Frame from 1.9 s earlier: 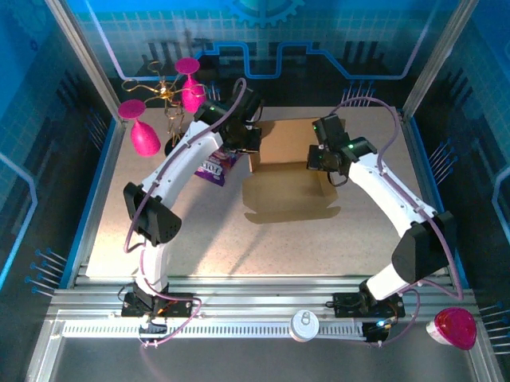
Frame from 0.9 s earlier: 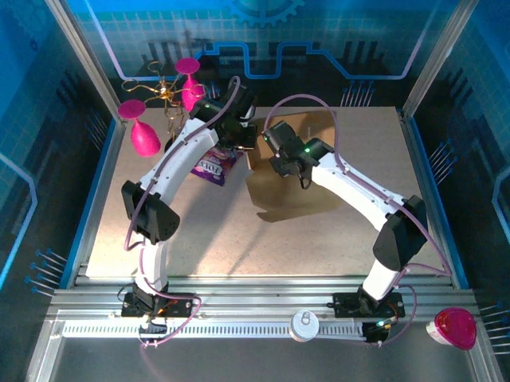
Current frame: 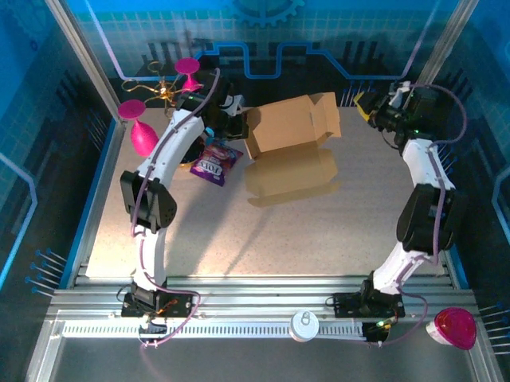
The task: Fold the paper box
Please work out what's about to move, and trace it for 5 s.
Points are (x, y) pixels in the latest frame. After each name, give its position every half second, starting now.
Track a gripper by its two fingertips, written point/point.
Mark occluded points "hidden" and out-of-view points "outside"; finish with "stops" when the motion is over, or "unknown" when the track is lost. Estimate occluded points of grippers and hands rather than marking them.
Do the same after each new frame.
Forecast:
robot's right gripper: (354, 99)/(357, 106) (324, 110)/(325, 115) (314, 113)/(318, 116) (306, 120)/(317, 121) (308, 120)/(320, 118) (313, 120)/(317, 119) (312, 121)/(323, 119) (306, 125)/(318, 123) (308, 124)/(316, 122) (309, 123)/(313, 122) (310, 122)/(321, 120)

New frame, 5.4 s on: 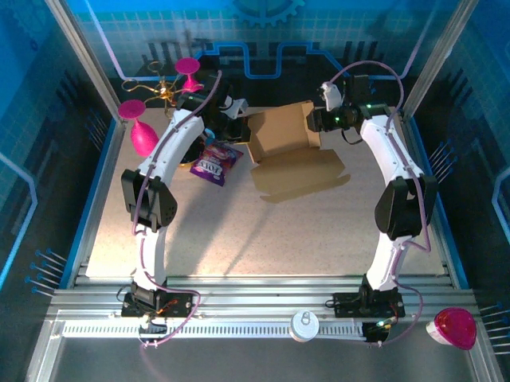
brown cardboard box: (293, 150) (292, 150) (290, 150) (283, 157) (281, 164) (281, 169) (281, 173) (282, 177) (284, 180) (286, 184) (288, 187)
robot's left gripper: (249, 141)/(249, 141) (247, 142)/(248, 142) (246, 141)/(246, 141) (243, 142)/(243, 142) (245, 153)/(247, 152) (248, 169)/(251, 168) (250, 175)/(254, 174) (251, 176)/(257, 174) (254, 178)/(256, 178) (252, 179)/(256, 179) (246, 171)/(261, 166)
robot's right gripper: (308, 123)/(318, 120) (309, 124)/(310, 123) (310, 121)/(311, 120) (307, 127)/(308, 127) (305, 134)/(306, 133) (306, 150)/(307, 149) (306, 155)/(307, 154) (306, 156)/(307, 156) (307, 158)/(308, 158) stops

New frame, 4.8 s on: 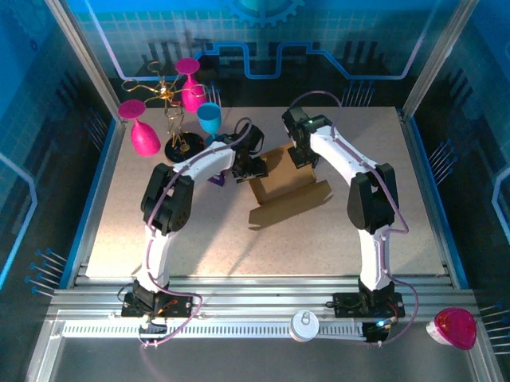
robot's left gripper: (248, 180)/(262, 177) (232, 162)/(245, 150) (234, 172)/(244, 158) (234, 175)/(243, 161) (241, 174)/(245, 166) (241, 174)/(245, 167) (238, 184)/(251, 173) (239, 199)/(251, 194) (243, 194)/(251, 191) (249, 189)/(250, 189) (249, 189)/(249, 188)

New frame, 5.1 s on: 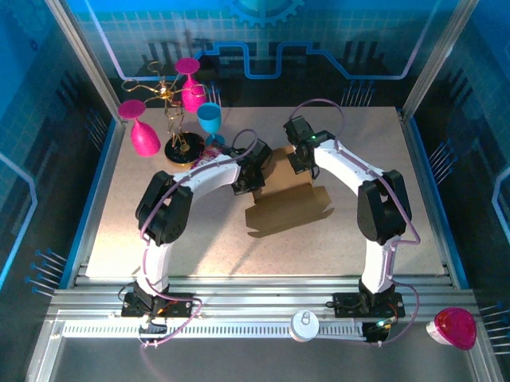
brown cardboard box: (286, 191) (289, 189) (289, 187) (289, 187) (288, 183) (306, 166) (284, 173) (270, 177) (267, 178) (264, 179) (263, 184)
robot's left gripper: (249, 188)/(250, 188) (248, 189)/(249, 189) (249, 190)/(250, 190) (250, 191)/(250, 191) (247, 195)/(261, 190) (256, 179)/(276, 164) (249, 140)/(260, 138) (237, 139)/(251, 150) (253, 141)/(260, 149) (257, 141)/(259, 143) (258, 153)/(258, 153)
robot's right gripper: (305, 163)/(306, 163) (292, 152)/(309, 147) (325, 177)/(345, 187) (311, 209)/(321, 220) (321, 206)/(321, 206) (345, 163)/(345, 163) (312, 155)/(313, 155) (295, 152)/(295, 152) (293, 153)/(293, 153) (292, 152)/(292, 152) (289, 153)/(296, 148)

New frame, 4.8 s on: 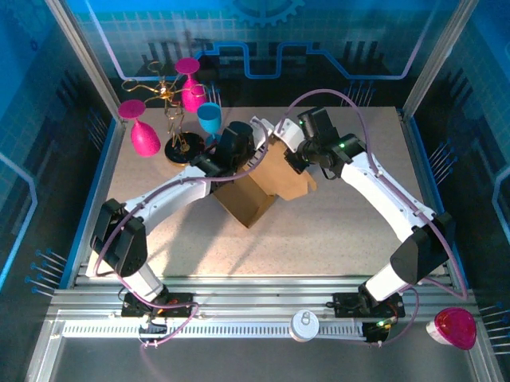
brown cardboard box: (261, 181) (265, 187) (273, 181) (276, 180) (278, 179) (276, 180) (272, 179) (270, 178) (268, 178) stops
robot's left gripper: (258, 139)/(258, 140) (258, 150)/(259, 151) (259, 147)/(260, 147) (256, 148)/(256, 148) (255, 149)/(255, 149) (252, 149)/(253, 149) (251, 149)/(251, 149) (249, 147)/(249, 147) (246, 148)/(247, 148) stops
robot's right gripper: (289, 152)/(289, 152) (335, 125)/(349, 129) (329, 176)/(333, 187) (331, 171)/(331, 182) (321, 165)/(322, 176) (315, 166)/(315, 179) (307, 165)/(306, 178) (302, 163)/(301, 176) (301, 163)/(299, 175) (299, 165)/(297, 178) (296, 169)/(295, 176)

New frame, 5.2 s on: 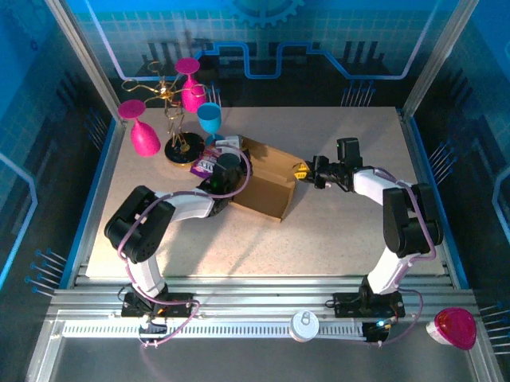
brown cardboard box: (265, 177) (264, 178) (273, 165) (278, 166) (283, 167) (288, 169) (293, 169) stops
gold wire glass rack: (171, 114) (171, 114) (171, 114) (171, 110) (171, 106) stops
pink plastic goblet: (140, 129) (140, 129) (140, 129) (143, 124) (146, 119) (148, 114) (146, 119) stops
pink plastic goblet: (191, 86) (191, 86) (191, 86) (191, 82) (191, 78) stops
robot's left gripper: (243, 150)/(245, 150) (241, 158)/(256, 156) (251, 177)/(262, 171) (209, 140)/(216, 128) (236, 137)/(244, 126) (233, 136)/(241, 124) (241, 145)/(251, 131) (253, 144)/(261, 130) (262, 145)/(269, 131) (264, 151)/(269, 140) (264, 158)/(269, 151)
robot's right gripper: (295, 171)/(295, 174) (296, 165)/(296, 166) (302, 161)/(302, 161) (314, 162)/(314, 162) (317, 159)/(317, 159) (319, 156)/(319, 157) (325, 156)/(325, 156) stops

